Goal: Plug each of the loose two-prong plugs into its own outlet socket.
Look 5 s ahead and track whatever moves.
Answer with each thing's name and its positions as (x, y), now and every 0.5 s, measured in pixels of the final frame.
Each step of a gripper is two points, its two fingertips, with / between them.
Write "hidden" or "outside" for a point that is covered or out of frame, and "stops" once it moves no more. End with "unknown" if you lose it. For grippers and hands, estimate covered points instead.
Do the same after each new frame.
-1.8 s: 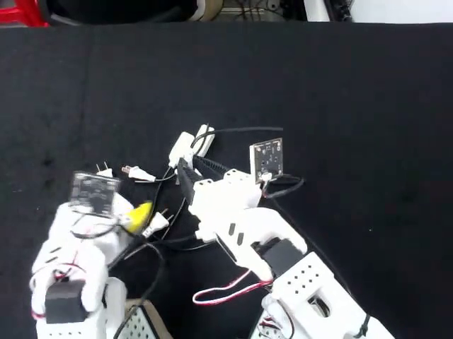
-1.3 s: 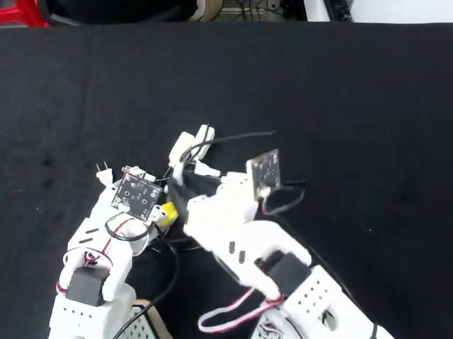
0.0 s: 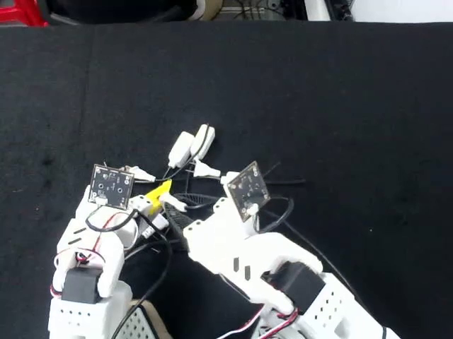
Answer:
white two-prong plug with black cord: (172, 202) hidden hidden hidden hidden hidden hidden hidden hidden hidden (181, 146)
white outlet socket with black cord: hidden (216, 230) (216, 229) (216, 228) (217, 229) (218, 230) (216, 233) (214, 235) (214, 234) (219, 242) (219, 242)
left gripper: (171, 180)/(168, 179) (171, 198)/(168, 197) (162, 215)/(159, 214) (153, 233)/(150, 231) (149, 240)/(147, 237) (149, 240)/(147, 237) (149, 240)/(147, 237) (149, 240)/(147, 237) (151, 230)/(149, 227) (151, 225)/(149, 223) (168, 212)/(165, 210)
right gripper: (163, 203)/(175, 194) (202, 198)/(212, 191) (211, 209)/(222, 202) (221, 219)/(232, 214) (226, 224)/(237, 219) (226, 225)/(237, 220) (223, 227)/(234, 221) (219, 229)/(231, 222) (217, 225)/(229, 218) (210, 196)/(221, 189) (171, 156)/(188, 144)

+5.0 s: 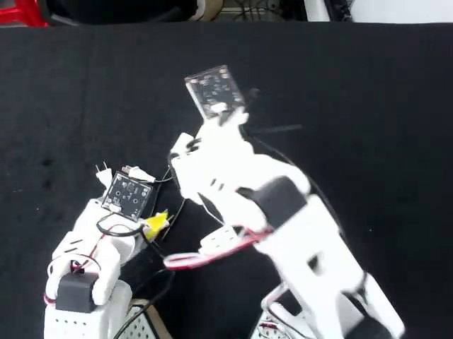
white two-prong plug with black cord: (181, 146) (186, 167) (191, 189) (196, 198) (196, 204) hidden hidden hidden hidden hidden hidden
left gripper: (168, 212)/(165, 210) (176, 204)/(173, 202) (184, 196)/(181, 194) (189, 190)/(187, 189) (189, 186)/(186, 185) (157, 188)/(154, 188) (150, 217)/(148, 215) (152, 228)/(149, 226) stops
right gripper: (171, 156)/(188, 144) (176, 174)/(192, 164) (181, 192)/(196, 184) (186, 202)/(201, 194) (188, 210)/(202, 200) (214, 222)/(225, 214) (222, 237)/(234, 229) (223, 241)/(235, 233) stops

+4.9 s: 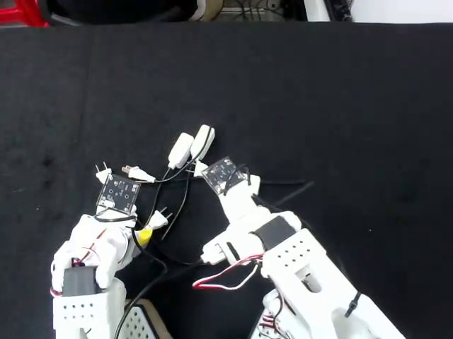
white two-prong plug with black cord: hidden hidden hidden hidden (234, 234) (234, 234) (234, 234) hidden (250, 273) (248, 265) (229, 242)
white outlet socket with black cord: (222, 248) (222, 247) (222, 247) (222, 246) (222, 246) (222, 246) (222, 246) (223, 246) (227, 253) (226, 251) (204, 235)
white two-prong plug with black cord: (157, 221) (157, 221) (153, 219) (147, 216) (142, 213) stops
left gripper: (152, 230)/(149, 228) (152, 230)/(149, 228) (148, 230)/(145, 228) (142, 229)/(140, 227) (137, 229)/(134, 227) (160, 232)/(159, 228) (191, 237)/(192, 229) (216, 252)/(220, 235) (224, 271)/(227, 242) (224, 266)/(226, 240) (209, 248)/(206, 225)
right gripper: (226, 244)/(237, 237) (225, 238)/(239, 230) (246, 220)/(258, 212) (272, 199)/(282, 191) (298, 178)/(306, 170) (310, 173)/(319, 166) (320, 172)/(329, 166) stops

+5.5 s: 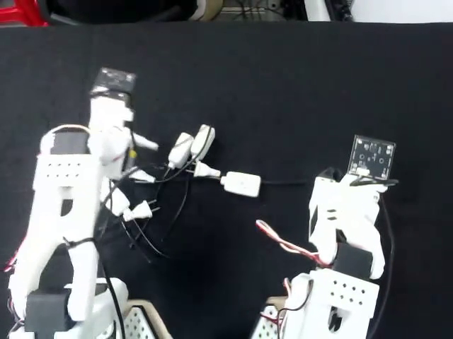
white two-prong plug with black cord: (144, 143) (108, 128) (117, 146) (117, 147) (115, 146) (115, 145) (115, 145) (116, 144) (116, 144) hidden (117, 145)
white outlet socket with black cord: (113, 198) (113, 197) (115, 196) (116, 196) (118, 196) (120, 194) (122, 192) (124, 192) (123, 192) (122, 167) (109, 119)
white two-prong plug with black cord: (139, 211) (140, 211) (142, 210) (142, 210) (142, 210) (142, 210) (146, 215) (147, 217) (147, 217) (144, 222) (148, 244)
left gripper: (132, 155)/(126, 133) (100, 145)/(90, 124) (111, 155)/(97, 141) (129, 167)/(97, 158) (131, 180)/(104, 186) (131, 184)/(108, 198) (139, 185)/(109, 196) (138, 184)/(110, 196) (134, 183)/(110, 195) (137, 162)/(111, 170) (114, 130)/(101, 111)

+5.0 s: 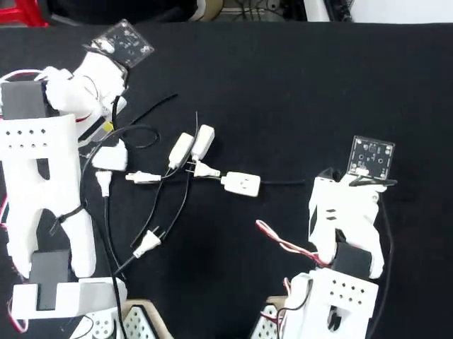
white outlet socket with black cord: (106, 117) (152, 186) (186, 236) (193, 228) (193, 228) (193, 228) (193, 228) (193, 228) hidden hidden hidden
left gripper: (111, 128)/(98, 109) (155, 196)/(149, 175) (189, 248)/(187, 224) (180, 233)/(175, 209) (138, 214)/(128, 203) (107, 231)/(94, 226) (104, 229)/(91, 226) (102, 226)/(91, 224) stops
right gripper: (323, 173)/(331, 168) (324, 175)/(332, 170) (324, 176)/(333, 171) (315, 177)/(324, 172) (269, 197)/(275, 190) (183, 247)/(183, 237) (167, 252)/(167, 239) (157, 255)/(156, 238) (155, 254)/(152, 236) (155, 252)/(151, 235) (155, 249)/(149, 235)

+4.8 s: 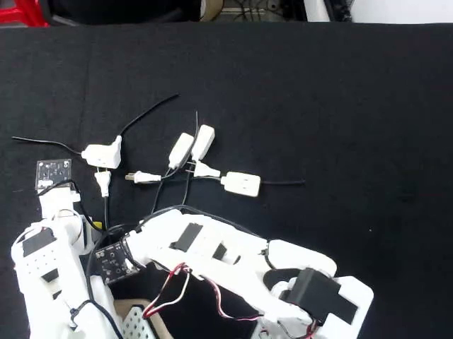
white two-prong plug with black cord: hidden hidden hidden hidden hidden (268, 232) hidden hidden (212, 133) (179, 151) (170, 162)
left gripper: (101, 225)/(91, 222) (101, 225)/(91, 222) (102, 225)/(91, 222) (101, 225)/(91, 222) (102, 225)/(91, 222) (102, 225)/(91, 222) (105, 225)/(94, 222) (108, 225)/(98, 222) (139, 199)/(134, 198) (164, 188)/(160, 187) (168, 188)/(165, 187)
right gripper: (156, 251)/(150, 234) (154, 247)/(148, 236) (155, 236)/(153, 225) (190, 198)/(195, 187) (257, 214)/(264, 204) (262, 229)/(270, 221) (263, 214)/(270, 205) (263, 199)/(271, 190) (214, 146)/(227, 140) (169, 152)/(184, 146) (161, 163)/(176, 158)

